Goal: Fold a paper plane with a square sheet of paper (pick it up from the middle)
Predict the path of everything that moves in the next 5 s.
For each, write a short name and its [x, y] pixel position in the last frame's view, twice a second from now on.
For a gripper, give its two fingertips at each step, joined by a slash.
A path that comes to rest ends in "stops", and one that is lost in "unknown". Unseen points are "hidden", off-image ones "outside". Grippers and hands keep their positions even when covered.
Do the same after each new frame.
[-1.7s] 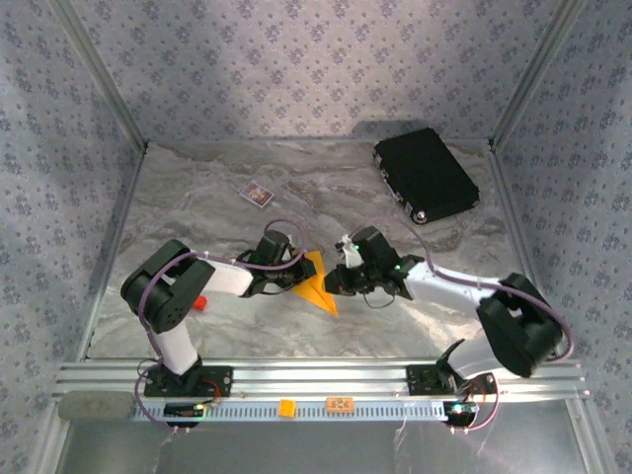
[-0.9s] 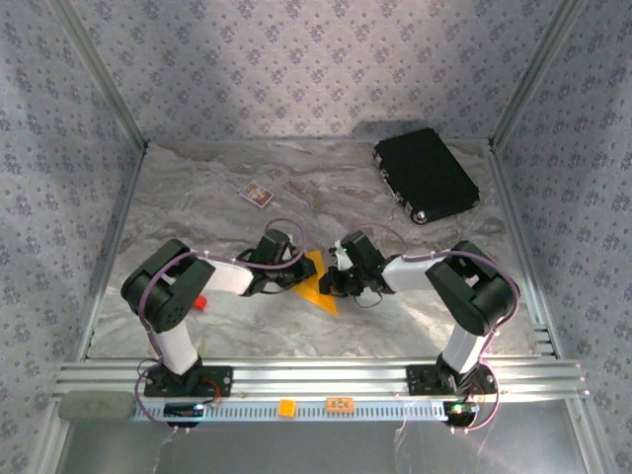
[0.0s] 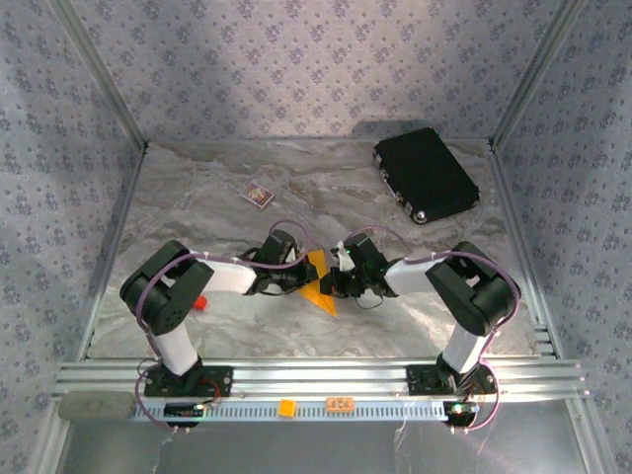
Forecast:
robot's left gripper: [317, 277]/[317, 277] [309, 267]/[309, 267] [294, 253]/[294, 253] [291, 241]/[292, 240] [311, 271]/[312, 270] stops
robot's right gripper: [320, 291]/[320, 291] [320, 292]/[320, 292] [320, 292]/[320, 292] [321, 293]/[321, 293] [321, 294]/[321, 294] [316, 290]/[316, 290] [320, 296]/[321, 296] [337, 319]/[338, 319] [343, 318]/[346, 319] [337, 318]/[345, 320] [335, 307]/[342, 310]

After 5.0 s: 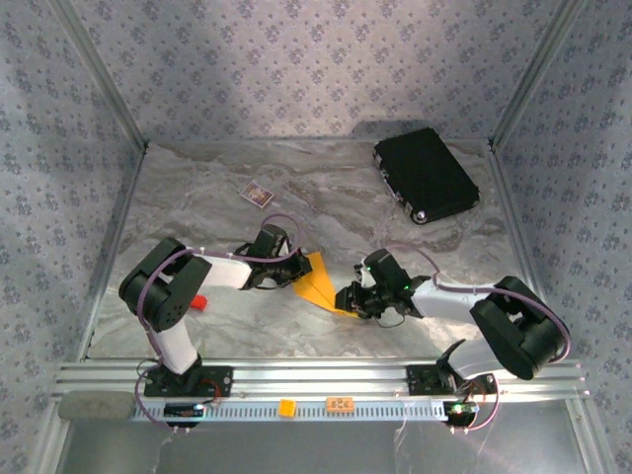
orange folded paper: [314, 281] [314, 281] [313, 280] [312, 280] [327, 266] [347, 249] [354, 238] [354, 231] [362, 232] [364, 234] [361, 244]
robot's left gripper: [311, 270]/[311, 269] [310, 270]/[311, 269] [308, 270]/[310, 269] [303, 266]/[311, 261] [289, 261]/[300, 255] [281, 264]/[292, 259] [273, 263]/[284, 257] [260, 267]/[272, 259] [261, 268]/[273, 260] [259, 270]/[271, 262] [247, 271]/[260, 262]
robot's right gripper: [335, 306]/[342, 310] [330, 297]/[336, 301] [334, 300]/[335, 300] [335, 301]/[335, 301] [344, 290]/[344, 290] [362, 280]/[362, 280] [371, 264]/[371, 264] [372, 261]/[373, 261] [373, 264]/[373, 264] [370, 265]/[370, 265] [371, 271]/[372, 271]

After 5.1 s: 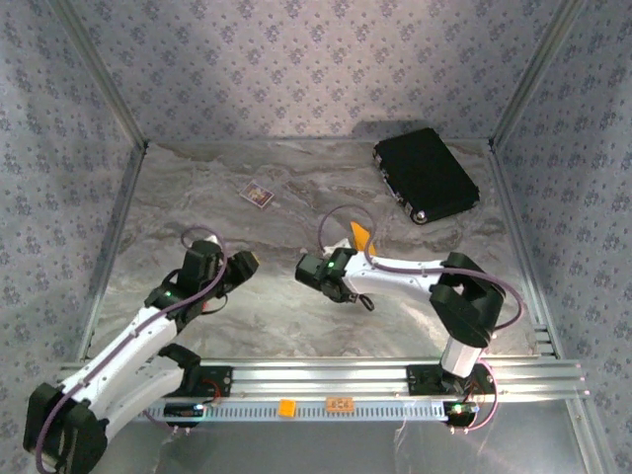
orange folded paper: [360, 247] [355, 251] [349, 256] [344, 261] [337, 267] [331, 274] [330, 277] [331, 278] [330, 281] stops
robot's left gripper: [242, 270]/[254, 261] [233, 271]/[245, 261] [249, 271]/[259, 263] [255, 271]/[264, 264] [259, 269]/[267, 261] [287, 266]/[292, 263] [320, 265]/[322, 264] [320, 274]/[320, 274] [320, 279]/[320, 279] stops
robot's right gripper: [367, 275]/[368, 275] [327, 296]/[337, 290] [351, 270]/[351, 270] [349, 277]/[350, 277] [330, 288]/[330, 288] [349, 266]/[349, 267] [356, 272]/[358, 274] [348, 273]/[357, 280] [344, 278]/[354, 285] [340, 277]/[346, 282] [337, 269]/[342, 273]

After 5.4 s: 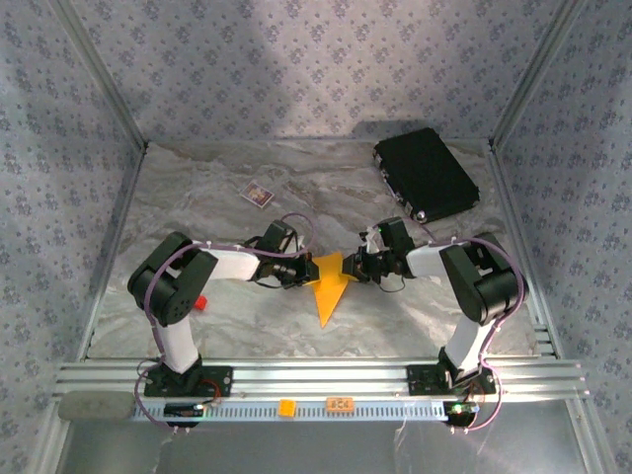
orange folded paper: [330, 283] [332, 280] [334, 276] stops
robot's left gripper: [319, 279]/[319, 279] [313, 269]/[319, 267] [318, 290]/[330, 293] [325, 292]/[338, 301] [322, 294]/[333, 302] [322, 294]/[328, 299] [322, 295]/[325, 297] [324, 295]/[327, 297] [323, 297]/[327, 299] [326, 298]/[327, 299] [329, 297]/[329, 297]
robot's right gripper: [339, 271]/[340, 272] [346, 271]/[347, 272] [349, 267]/[349, 267] [349, 268]/[349, 268] [349, 267]/[349, 268] [349, 267]/[349, 267] [349, 266]/[349, 267] [361, 260]/[366, 267] [372, 262]/[378, 271] [373, 268]/[379, 276] [370, 273]/[376, 280]

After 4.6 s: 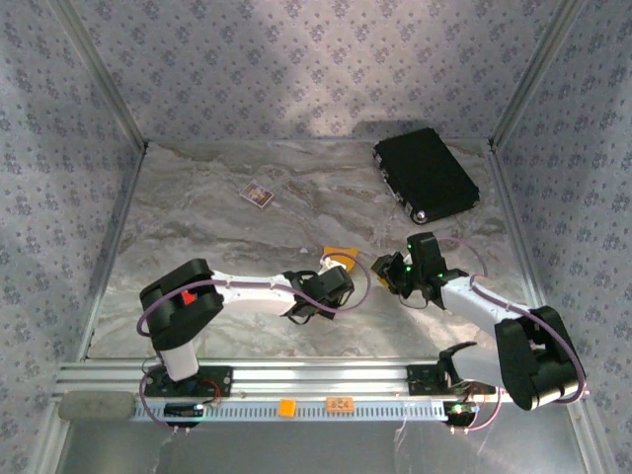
robot's right gripper: [373, 269]/[379, 277] [368, 273]/[374, 279] [363, 266]/[367, 269] [358, 268]/[362, 270] [339, 267]/[341, 268] stops

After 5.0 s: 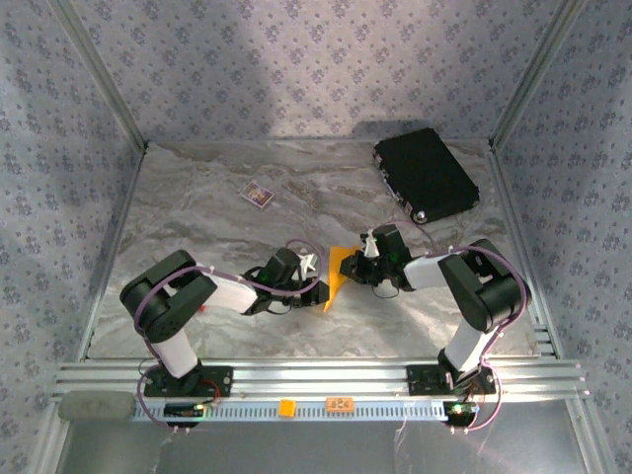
robot's right gripper: [339, 270]/[341, 271] [339, 270]/[341, 271] [339, 270]/[341, 271] [339, 270]/[341, 271] [340, 270]/[341, 271] [340, 270]/[341, 271] [340, 270]/[341, 271] [340, 270]/[341, 271] [342, 270]/[344, 271] [334, 268]/[336, 269] [347, 257]/[350, 259]

